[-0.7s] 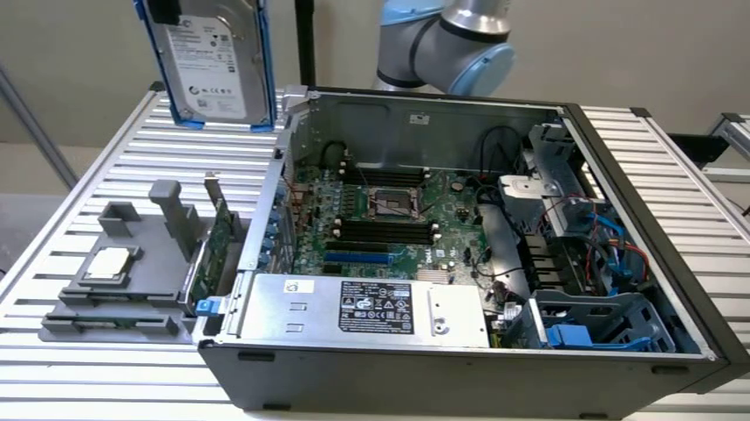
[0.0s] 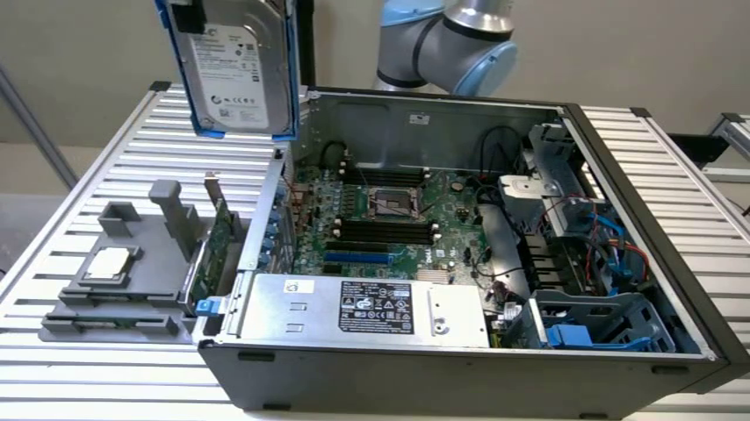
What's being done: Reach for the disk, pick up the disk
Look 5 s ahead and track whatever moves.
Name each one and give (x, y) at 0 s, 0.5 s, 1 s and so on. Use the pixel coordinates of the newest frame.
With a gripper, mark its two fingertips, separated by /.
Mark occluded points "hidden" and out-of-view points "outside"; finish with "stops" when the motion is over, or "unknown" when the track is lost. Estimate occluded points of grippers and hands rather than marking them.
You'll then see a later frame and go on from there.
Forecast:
hard disk in blue caddy: (232, 61) (255, 67) (278, 73) (302, 78) (327, 83) (352, 89) (377, 96) (404, 102) (431, 108) (457, 113) (484, 119)
black robot gripper: (191, 32)/(195, 25) (214, 38)/(217, 30) (238, 44)/(240, 36) (264, 49)/(265, 41) (290, 54)/(291, 46) (317, 60)/(317, 51) (345, 66)/(345, 57) (372, 72)/(372, 64) (400, 78)/(399, 70) (428, 85)/(427, 76) (455, 91)/(454, 83)

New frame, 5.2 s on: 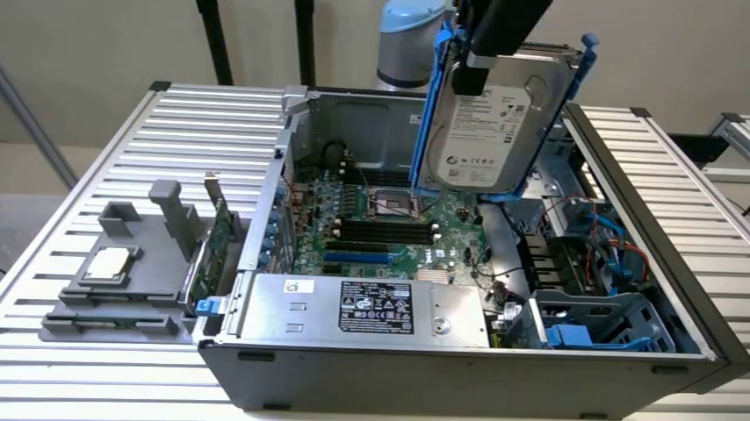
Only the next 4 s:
hard disk in blue caddy: (495, 122) (519, 127) (543, 136) (566, 144) (588, 152) (611, 161) (632, 171) (653, 181) (671, 190)
black robot gripper: (466, 94)/(465, 85) (493, 102)/(491, 92) (519, 110)/(516, 101) (545, 119)/(541, 109) (570, 127)/(565, 118) (594, 137)/(588, 128) (618, 149)/(611, 139) (641, 160)/(634, 150) (664, 172)/(657, 161)

